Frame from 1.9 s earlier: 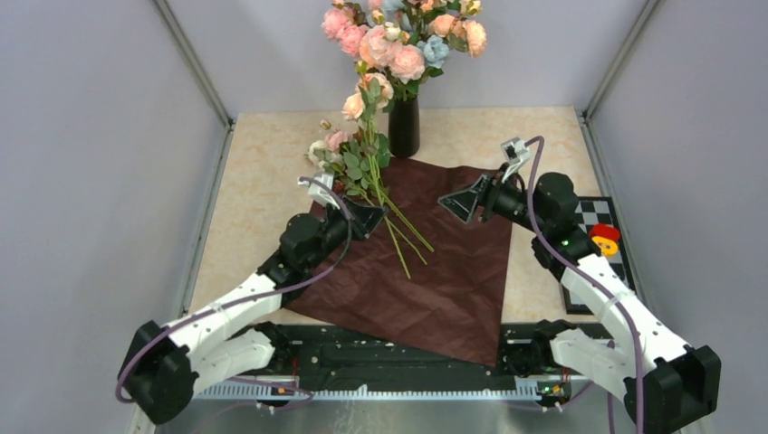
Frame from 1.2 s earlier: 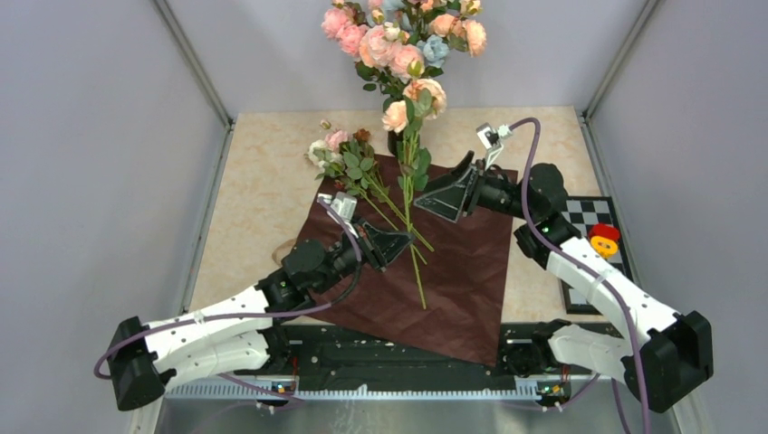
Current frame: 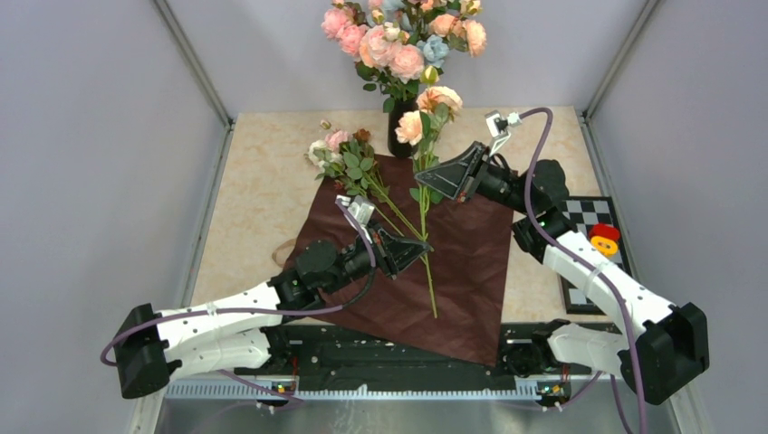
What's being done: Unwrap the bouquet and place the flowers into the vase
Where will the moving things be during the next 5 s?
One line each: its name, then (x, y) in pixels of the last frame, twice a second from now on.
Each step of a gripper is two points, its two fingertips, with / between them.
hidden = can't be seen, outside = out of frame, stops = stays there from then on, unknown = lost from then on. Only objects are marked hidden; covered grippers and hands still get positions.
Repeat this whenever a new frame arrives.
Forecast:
peach rose stem: (428, 167) (445, 159) (466, 127) (489, 79) (483, 47) (473, 36) (467, 29) (458, 26) (451, 23) stops
robot's left gripper: (429, 245)/(429, 245) (414, 233)/(435, 250) (367, 193)/(396, 202) (284, 188)/(320, 184) (269, 191)/(307, 187) stops
robot's right gripper: (416, 174)/(416, 173) (426, 171)/(426, 171) (460, 143)/(460, 143) (478, 84)/(479, 84) (473, 43)/(473, 43) (466, 32)/(466, 32) (466, 20)/(466, 20) (459, 5)/(459, 5) (447, 10)/(447, 10) (450, 1)/(450, 1) (446, 9)/(446, 9)

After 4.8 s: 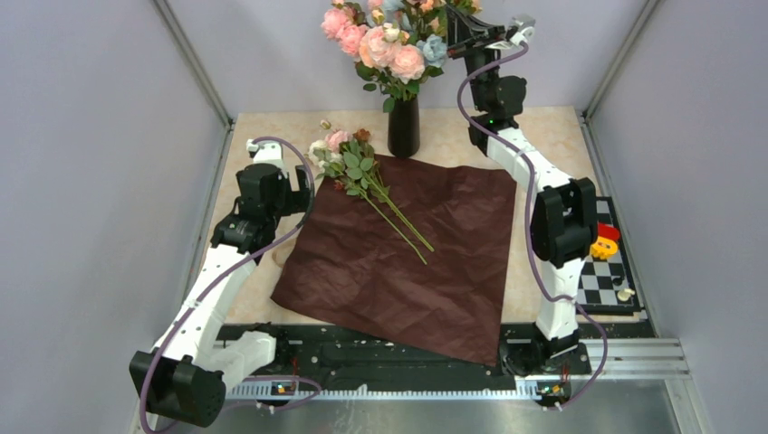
peach rose stem: (448, 23) (446, 30) (444, 35) (440, 41) (437, 51) (435, 56) (435, 62) stops
robot's left gripper: (267, 194)/(304, 191) (267, 194)/(304, 191) (267, 195)/(304, 191) (267, 195)/(304, 191) (266, 195)/(303, 191) (266, 195)/(303, 191) (266, 195)/(303, 191) (266, 195)/(303, 191) (266, 195)/(303, 191) (268, 197)/(305, 193) (301, 204)/(331, 192)
robot's right gripper: (447, 6)/(448, 6) (442, 21)/(442, 21) (433, 29)/(433, 29) (424, 43)/(424, 43) (420, 56)/(420, 56) (418, 59)/(418, 59) (412, 68)/(421, 66) (409, 92)/(426, 90) (422, 109)/(442, 106) (436, 128)/(459, 125) (452, 165)/(475, 164)

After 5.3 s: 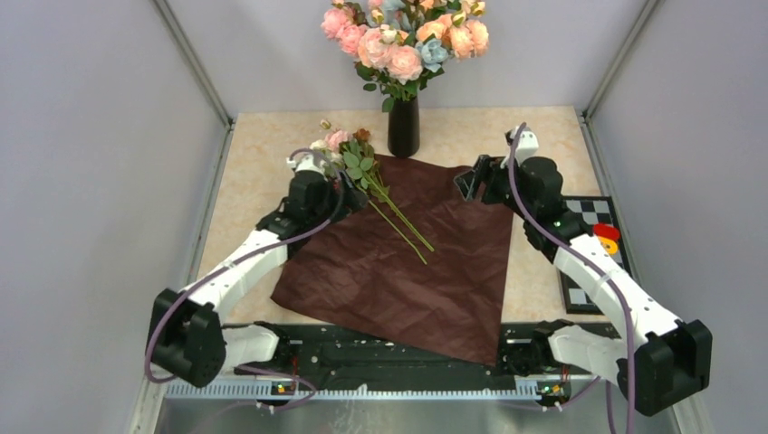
pink rose stem: (364, 173) (364, 173) (364, 173) (364, 173) (364, 173) (364, 173) (368, 173) (371, 172) (369, 155) (369, 148) (376, 156)
robot's left gripper: (339, 210)/(366, 197) (380, 212)/(397, 201) (391, 205)/(404, 197) (391, 207)/(403, 199) (393, 208)/(400, 203) (395, 207)/(399, 204) (396, 208)/(397, 207) (392, 209)/(393, 209) (389, 193)/(390, 193) (376, 191)/(377, 191) (388, 221)/(388, 221)
robot's right gripper: (457, 178)/(479, 177) (457, 192)/(478, 191) (456, 193)/(476, 192) (456, 193)/(476, 192) (456, 193)/(475, 193) (456, 194)/(475, 193) (456, 194)/(475, 193) stops

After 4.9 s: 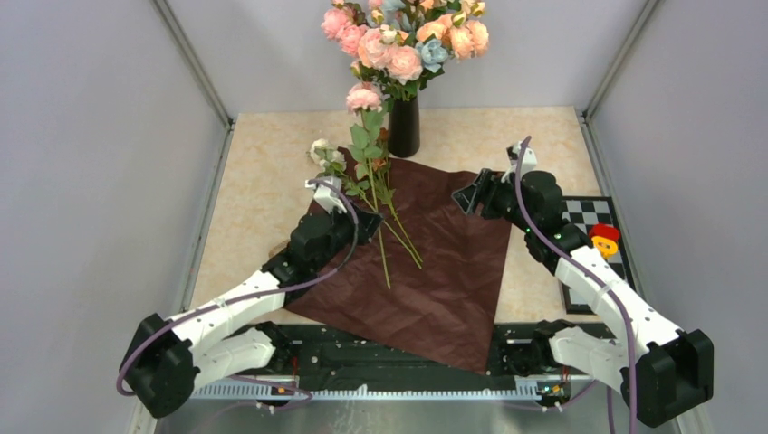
pink rose stem: (370, 153) (401, 166) (427, 170) (433, 169) (433, 168) (437, 163) (459, 148) (483, 102) (486, 65) (480, 42) (475, 33)
robot's left gripper: (383, 215)/(383, 215) (409, 236)/(410, 236) (429, 247)/(429, 247) (430, 248)/(431, 249) (430, 247)/(431, 248) (431, 244)/(436, 247) (406, 227)/(436, 240) (316, 197)/(350, 196) (264, 198)/(298, 188) (250, 200)/(286, 190) (247, 200)/(283, 190)
robot's right gripper: (454, 194)/(473, 194) (432, 194)/(442, 188) (427, 200)/(432, 192) (423, 194)/(426, 188) (421, 192)/(422, 190) (422, 191)/(422, 191) (442, 181)/(442, 181) (463, 132)/(464, 132) (465, 81)/(465, 81) (461, 50)/(461, 50) (455, 40)/(455, 40)

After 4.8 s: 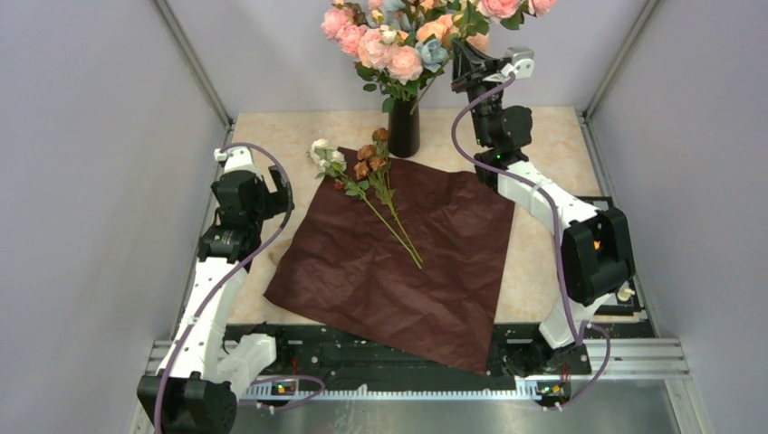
peach rose stem: (434, 64) (434, 64) (432, 60) (431, 59) (431, 59) (431, 60) (427, 62) (410, 68) (404, 71) stops
pink rose stem: (476, 34) (473, 32) (463, 26) (461, 24) (458, 27) (454, 31) (450, 38) (446, 42) (440, 44) (433, 40) (426, 44)
robot's right gripper: (456, 40)/(457, 40) (455, 36)/(455, 36) (447, 28)/(447, 28) (446, 23)/(446, 23) (443, 26)/(444, 26) (439, 35)/(439, 35) (431, 44)/(431, 44) (427, 50)/(427, 50) (423, 52)/(423, 52) (420, 44)/(420, 44) (414, 54)/(414, 54)

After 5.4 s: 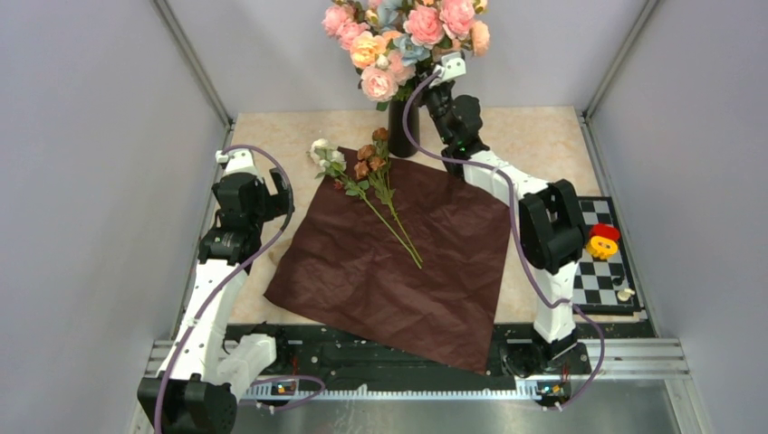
pink rose stem: (427, 53) (427, 59) (428, 67) stops
robot's left gripper: (247, 202)/(284, 193) (247, 202)/(284, 193) (248, 202)/(284, 193) (248, 202)/(285, 193) (260, 202)/(295, 192) (315, 225)/(339, 209) (354, 226)/(373, 211) (365, 209)/(380, 197) (369, 206)/(379, 197) (370, 203)/(374, 200) (370, 202)/(370, 202)
robot's right gripper: (411, 68)/(411, 67) (409, 73)/(409, 73) (408, 77)/(409, 76) (403, 98)/(414, 94) (416, 129)/(437, 122) (431, 147)/(454, 141) (444, 188)/(463, 185) stops

